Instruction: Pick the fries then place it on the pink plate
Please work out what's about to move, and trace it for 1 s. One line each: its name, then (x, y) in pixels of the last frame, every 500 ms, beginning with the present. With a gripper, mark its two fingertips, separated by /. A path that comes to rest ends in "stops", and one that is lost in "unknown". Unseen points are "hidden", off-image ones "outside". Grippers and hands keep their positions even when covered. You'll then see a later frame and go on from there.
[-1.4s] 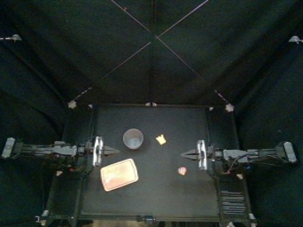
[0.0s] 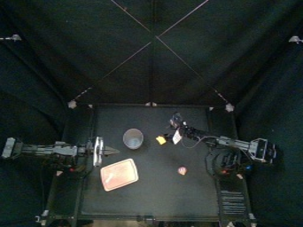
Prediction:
right gripper: (165, 140)/(163, 135) (165, 142)/(159, 135) (164, 145)/(157, 137)

